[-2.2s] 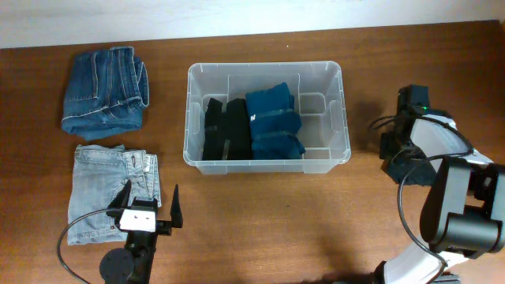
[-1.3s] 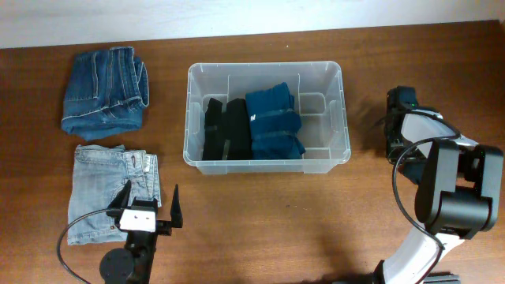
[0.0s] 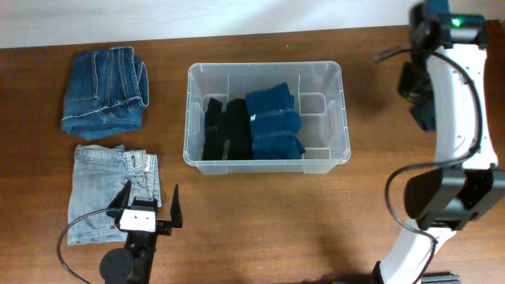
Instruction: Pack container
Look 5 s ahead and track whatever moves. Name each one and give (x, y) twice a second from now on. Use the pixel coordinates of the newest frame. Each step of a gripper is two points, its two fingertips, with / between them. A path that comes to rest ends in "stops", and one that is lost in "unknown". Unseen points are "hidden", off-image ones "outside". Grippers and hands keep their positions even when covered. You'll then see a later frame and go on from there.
dark gray rolled garment: (431, 109) (366, 95) (309, 103) (306, 112) (306, 123) (306, 128) stops
robot's right gripper: (425, 97)/(425, 97) (336, 73)/(336, 73) (303, 91)/(303, 91) (301, 103)/(301, 103) (303, 121)/(303, 121) (297, 122)/(309, 123) (300, 115)/(302, 115) (298, 135)/(300, 135) (289, 94)/(307, 95) (331, 53)/(384, 59) (396, 130)/(460, 145)

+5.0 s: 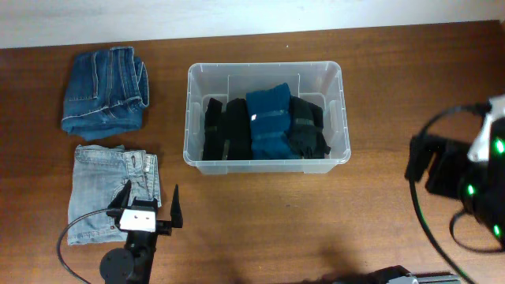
robot's left gripper: (131, 181)/(175, 186) (131, 181)/(175, 186) (131, 181)/(175, 186) (131, 182)/(175, 186) (131, 182)/(175, 186) (131, 182)/(175, 186) (131, 182)/(175, 186) (131, 182)/(175, 186) (131, 182)/(175, 186) (132, 181)/(175, 186) (114, 170)/(165, 175)
robot's right gripper: (396, 130)/(460, 145) (399, 146)/(463, 161) (423, 152)/(485, 177) (387, 159)/(439, 167) (355, 161)/(399, 158) (351, 166)/(392, 164) (348, 170)/(388, 169) stops

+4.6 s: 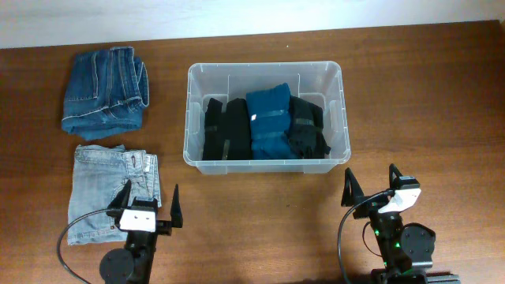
dark blue folded jeans: (105, 92) (105, 92) (105, 92) (105, 92) (105, 92) (105, 92) (105, 92) (106, 92) (110, 92) (115, 92) (116, 92)
robot's left gripper: (131, 181)/(175, 186) (103, 163)/(158, 168) (82, 63)/(137, 76) (8, 74)/(59, 71) (15, 95)/(49, 86) (56, 106)/(82, 98) (59, 106)/(87, 100) (69, 115)/(94, 108) (81, 115)/(102, 107) (91, 120)/(108, 110) (78, 110)/(97, 99)

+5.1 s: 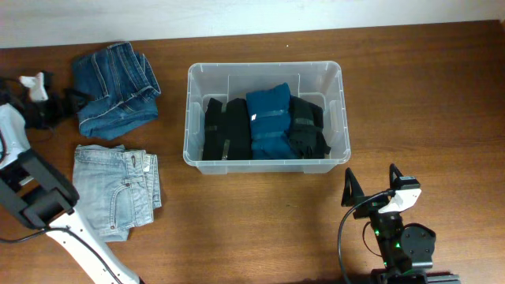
dark blue folded jeans: (116, 92) (118, 92) (120, 92) (121, 92) (120, 87) (121, 57) (195, 44) (270, 68) (296, 87) (308, 96) (313, 98)
robot's left gripper: (71, 108)/(90, 96) (87, 99)/(109, 88) (94, 107)/(113, 95) (105, 104)/(106, 103) (103, 98)/(106, 96) (90, 52)/(93, 50) (158, 22)/(162, 22) (270, 66)/(275, 67) (277, 77)/(283, 75) (299, 90)/(306, 89) (296, 90)/(303, 89)

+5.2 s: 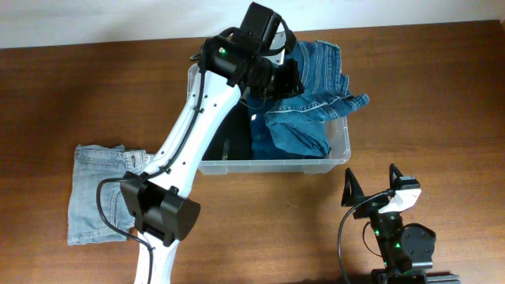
dark blue folded jeans: (312, 98) (315, 104) (310, 105) (290, 110) (290, 110) (292, 112) (299, 117) stops
clear plastic bin: (267, 117) (267, 117) (267, 117) (267, 117) (267, 117) (270, 119) (276, 121) stops
robot's left gripper: (297, 89)/(304, 88) (289, 93)/(316, 89) (279, 90)/(313, 88) (247, 81)/(270, 83) (257, 83)/(261, 83) (260, 99)/(262, 100) (283, 83)/(288, 85) (294, 71)/(299, 73) (299, 90)/(304, 92) (302, 79)/(312, 83) (301, 71)/(320, 79)

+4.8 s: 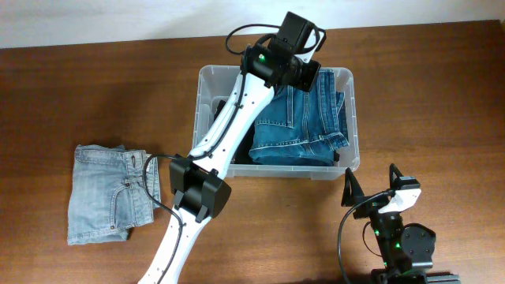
dark blue folded jeans: (299, 117) (299, 117) (293, 111) (288, 105) (289, 105) (291, 108) stops
clear plastic bin: (276, 121) (276, 121) (272, 117) (267, 113) (267, 112) (269, 115) stops
robot's left gripper: (304, 70)/(317, 76) (302, 81)/(319, 88) (287, 75)/(310, 80) (267, 67)/(293, 70) (284, 83)/(308, 88) (296, 96)/(320, 103) (298, 81)/(326, 91) (205, 53)/(247, 61) (62, 77)/(117, 63) (76, 173)/(93, 159) (109, 202)/(109, 202)

